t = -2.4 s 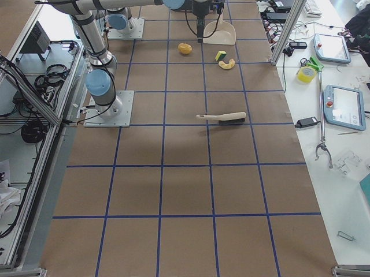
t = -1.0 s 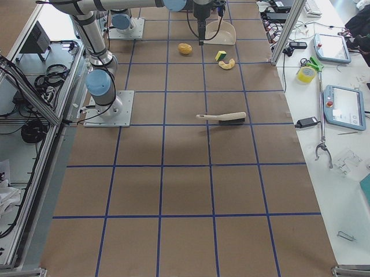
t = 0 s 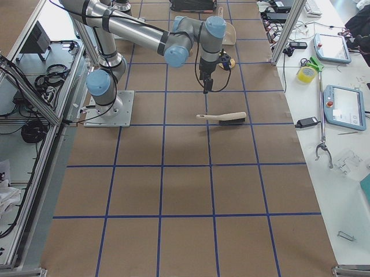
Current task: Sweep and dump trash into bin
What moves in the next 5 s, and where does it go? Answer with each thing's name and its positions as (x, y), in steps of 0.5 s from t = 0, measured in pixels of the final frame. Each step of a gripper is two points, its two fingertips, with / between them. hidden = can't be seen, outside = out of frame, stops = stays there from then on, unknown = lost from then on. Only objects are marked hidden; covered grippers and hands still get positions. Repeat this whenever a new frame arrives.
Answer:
beige hand brush with black bristles: (225, 118) (225, 118) (225, 118) (225, 118) (225, 118) (226, 118) (226, 113) (223, 102) (221, 92) (217, 82) (213, 73)
robot's left gripper: outside/(220, 1) (213, 4)/(225, 5) (217, 9)/(229, 10) (218, 13)/(230, 14) (217, 15)/(229, 15) (218, 15)/(228, 16) (219, 16)/(226, 16) (221, 16)/(225, 16) (220, 11)/(224, 11) (220, 14)/(224, 14) (220, 15)/(224, 15)
robot's right gripper: (201, 80)/(205, 93) (199, 101)/(203, 113) (199, 109)/(204, 121) (199, 113)/(203, 125) (200, 115)/(204, 125) (202, 118)/(203, 122) (203, 116)/(204, 120) (204, 107)/(204, 111) (199, 89)/(200, 92) (194, 76)/(193, 79) (188, 66)/(187, 69)

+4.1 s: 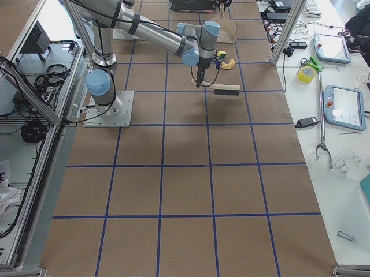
beige hand brush with black bristles: (220, 88) (216, 79) (211, 71) (211, 61) (213, 50) (216, 39) (215, 36) (223, 38) (232, 40) (241, 44) (239, 45)
yellow-green sponge: (221, 56) (221, 56) (221, 56) (221, 52) (222, 43) (223, 35) (223, 31) (223, 31) (223, 31) hidden hidden
curved croissant: (227, 65) (227, 65) (227, 65) (229, 60) (233, 52) (237, 43) (238, 46) (238, 46) (238, 46) (238, 46) hidden
robot's right gripper: (198, 85)/(198, 87) (192, 73)/(191, 75) (188, 64)/(187, 66) (193, 57)/(192, 59) (197, 48)/(196, 51) (197, 37)/(197, 39) (195, 31)/(195, 34) (198, 32)/(197, 34) (211, 41)/(211, 44) (222, 48)/(223, 51) (220, 47)/(221, 49)

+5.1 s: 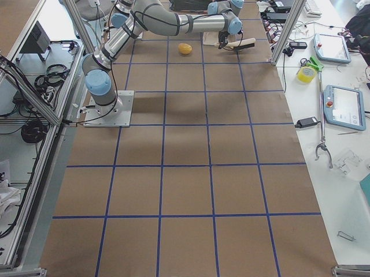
beige hand brush with black bristles: (238, 44) (231, 44) (224, 43) (219, 42) (213, 37) (211, 33) (210, 32) (209, 32) (201, 38) (187, 49) (176, 52)
beige dustpan: (220, 32) (220, 32) (220, 32) (220, 32) (220, 32) (220, 32) (220, 32) (220, 32) (216, 30) (210, 26) (201, 25)
yellow-green sponge: hidden hidden (223, 31) (223, 31) (223, 31) (223, 29) (224, 28) (225, 28) (221, 27) (213, 25) (205, 25)
curved croissant: hidden hidden hidden (235, 44) (233, 43) (230, 41) (229, 41) (228, 41) (225, 39) (218, 36) (210, 35)
robot's left gripper: (219, 16)/(223, 16) (219, 15)/(223, 15) (219, 15)/(223, 15) (219, 15)/(223, 15) (219, 15)/(223, 15) (219, 15)/(223, 15) (219, 15)/(223, 15) (219, 15)/(223, 15) (218, 14)/(222, 14) (210, 11)/(214, 11) (201, 10)/(205, 10)
robot's right gripper: (219, 46)/(220, 49) (211, 44)/(212, 47) (204, 45)/(204, 47) (199, 41)/(199, 44) (194, 35)/(194, 37) (191, 29)/(191, 32) (191, 27)/(190, 29) (189, 25)/(189, 27) (179, 34)/(179, 37) (163, 43)/(163, 46) (154, 45)/(154, 47)

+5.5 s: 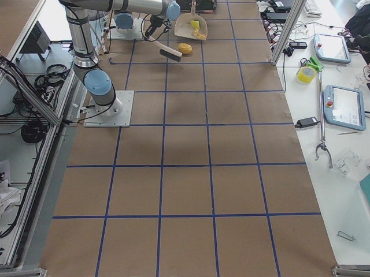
beige hand brush with black bristles: (168, 50) (170, 49) (171, 49) (173, 48) (173, 48) (176, 45) (180, 41) (183, 37) (187, 38) (190, 39) (196, 46)
yellow-green sponge: (195, 24) (195, 25) (196, 27) (196, 28) (195, 30) (196, 31) (197, 32) (198, 33) (199, 32) (201, 32) (203, 28)
orange-yellow potato: (185, 48) (185, 48) (185, 48) (185, 48) (185, 48) (187, 43) (190, 38) (193, 32) (195, 30) (196, 29) (198, 25)
robot's right gripper: (147, 39)/(146, 40) (150, 40)/(148, 41) (153, 38)/(151, 40) (154, 38)/(152, 39) (154, 38)/(152, 40) (155, 38)/(154, 40) (160, 34)/(158, 36) (164, 29)/(163, 31) (163, 29)/(161, 30) (165, 30)/(164, 32) (174, 40)/(174, 42)

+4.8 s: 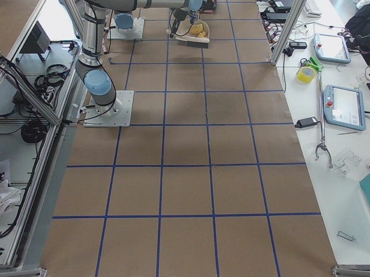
beige hand brush with black bristles: (193, 40) (205, 58) (217, 75) (224, 90) (226, 104) (227, 114) (226, 116) (225, 117) stops
beige dustpan: (194, 27) (198, 17) (202, 7) hidden hidden hidden hidden hidden hidden hidden hidden
yellow-green sponge: (202, 31) (206, 21) (210, 10) hidden hidden hidden hidden hidden hidden hidden hidden
curved croissant: (202, 36) (207, 25) (212, 14) hidden hidden hidden hidden hidden hidden hidden hidden
orange-yellow potato: (197, 29) (200, 18) (204, 8) hidden hidden hidden hidden hidden hidden hidden hidden
robot's left gripper: (196, 14)/(200, 14) (200, 8)/(204, 8) outside outside outside outside outside outside outside outside outside
robot's right gripper: (171, 36)/(171, 37) (180, 51)/(180, 53) (191, 69)/(192, 72) (203, 91)/(204, 94) (203, 106)/(204, 109) (203, 113)/(203, 116) (200, 117)/(200, 120) (199, 119)/(200, 123) (203, 116)/(205, 126) (209, 107)/(210, 120) (214, 86)/(217, 99)

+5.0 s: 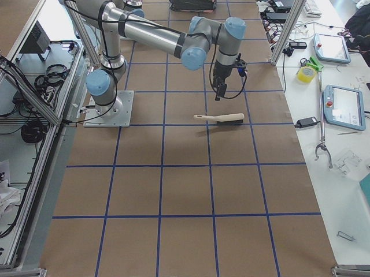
beige dustpan: hidden hidden hidden hidden hidden hidden hidden hidden hidden (214, 10) (216, 18)
robot's left gripper: outside outside outside outside outside outside outside outside outside outside (217, 5)/(222, 5)
robot's right gripper: (214, 87)/(217, 100) (209, 59)/(211, 72) (201, 35)/(201, 45) (202, 35)/(203, 45) (202, 31)/(203, 42) (203, 27)/(204, 39) stops

